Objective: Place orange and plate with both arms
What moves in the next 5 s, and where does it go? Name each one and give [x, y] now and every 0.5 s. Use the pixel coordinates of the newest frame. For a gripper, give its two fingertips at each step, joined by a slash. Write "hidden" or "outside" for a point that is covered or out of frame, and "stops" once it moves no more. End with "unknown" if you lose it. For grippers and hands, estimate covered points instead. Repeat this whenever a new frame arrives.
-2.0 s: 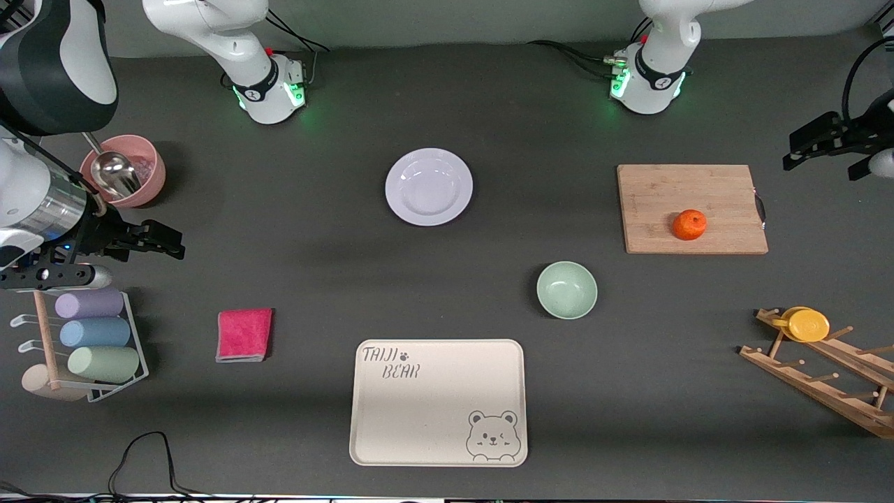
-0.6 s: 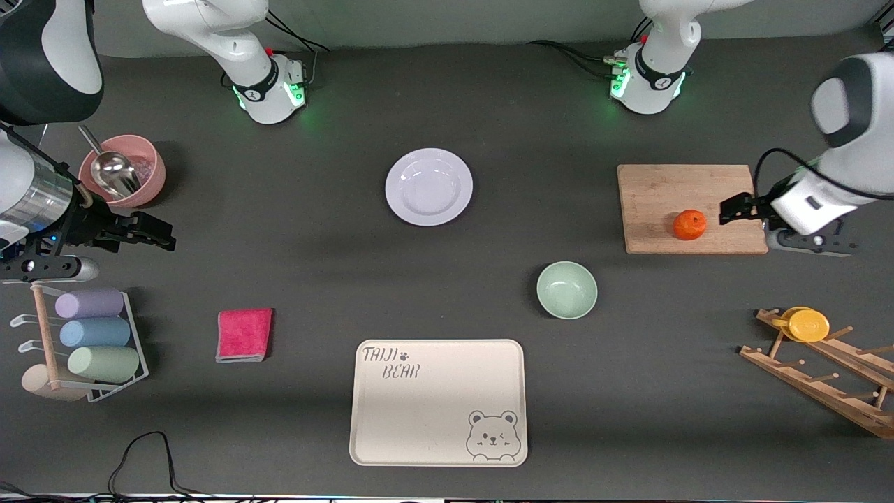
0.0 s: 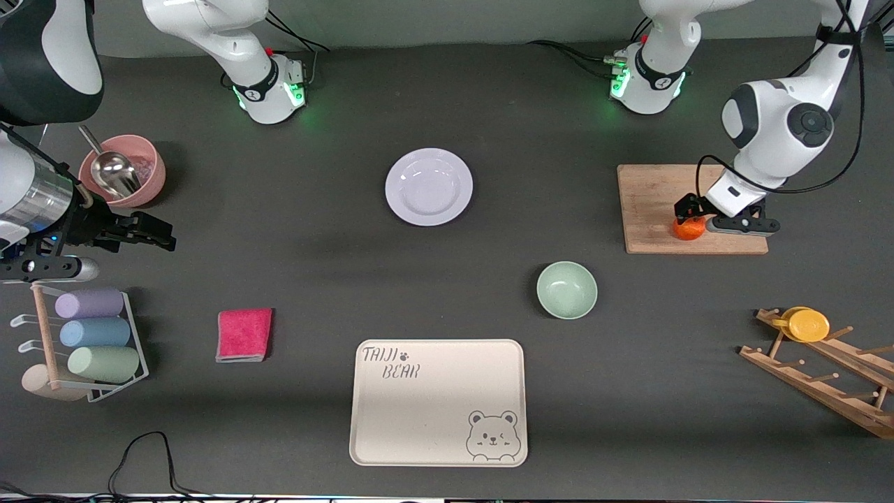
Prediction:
orange: [690, 225] [690, 225] [689, 225] [684, 221] [658, 198] hidden [458, 154] [446, 169] [436, 183] hidden [436, 183]
robot's left gripper: [680, 222]/[718, 224] [671, 227]/[708, 230] [675, 231]/[700, 233] [672, 228]/[698, 231] [616, 189]/[646, 191] [496, 162]/[525, 160] [446, 162]/[472, 157] [423, 179]/[446, 172] [424, 188]/[448, 179] [431, 207]/[466, 195] [521, 207]/[569, 202]
robot's right gripper: [120, 247]/[171, 246] [120, 247]/[172, 246] [121, 247]/[172, 246] [123, 247]/[175, 247] [174, 260]/[218, 258] [243, 248]/[273, 245] [282, 247]/[307, 244] [307, 253]/[324, 244] [307, 260]/[316, 246] [318, 237]/[322, 230] [348, 215]/[352, 206]

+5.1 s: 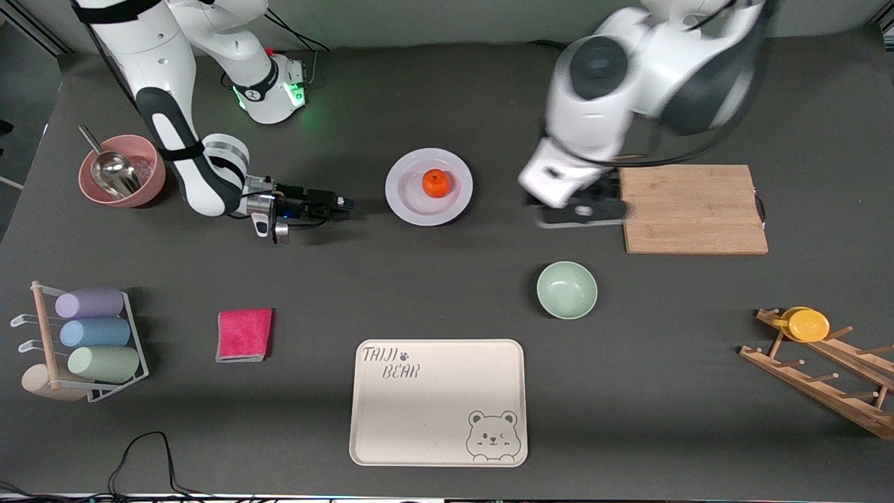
orange: [436, 183] [436, 183] [436, 183] [436, 183] [438, 181] [440, 180] [444, 180] [445, 218] [438, 280] [440, 361] [438, 377]
pale lavender plate: [429, 186] [429, 186] [429, 186] [429, 186] [431, 184] [433, 184] [437, 186] [438, 224] [429, 287] [431, 362] [429, 379]
robot's left gripper: [544, 209]/[594, 205] [716, 211]/[772, 211] [745, 206]/[801, 203] [779, 200]/[837, 200] [768, 198]/[825, 201] [758, 192]/[816, 196] stops
robot's right gripper: [350, 214]/[354, 205] [368, 212]/[374, 199] [387, 205]/[392, 189] [391, 203]/[396, 185] [399, 199]/[402, 187] [402, 193]/[402, 192] [406, 194]/[406, 193] [404, 232]/[404, 231] [393, 292]/[393, 292] [390, 370]/[390, 370] [382, 396]/[382, 396]

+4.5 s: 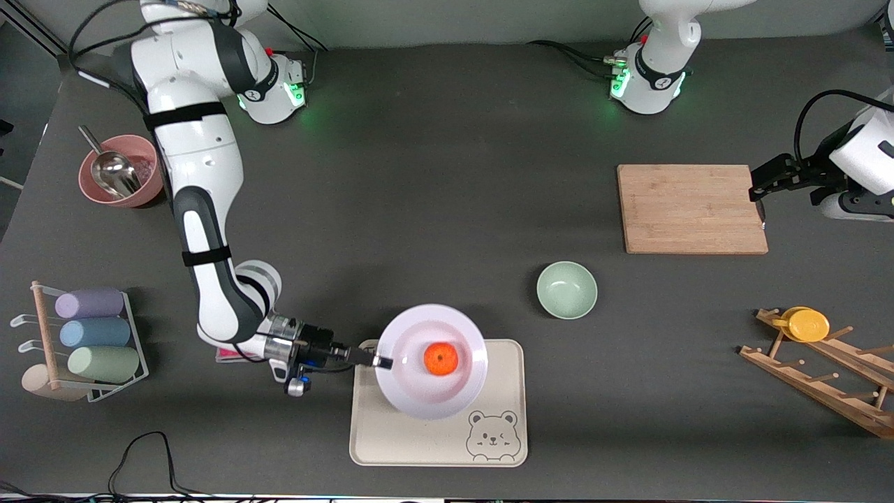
orange: [440, 359] [438, 376] [435, 393] stops
pale lavender plate: [432, 361] [429, 377] [427, 394] stops
robot's right gripper: [392, 364]/[392, 364] [381, 395]/[381, 395] [388, 399]/[389, 399] [388, 399]/[391, 400] [371, 397]/[382, 397] [315, 370]/[342, 365] [218, 304]/[256, 290] [161, 239]/[207, 225] [126, 226]/[174, 216] [106, 200]/[155, 192] [129, 180]/[178, 170]

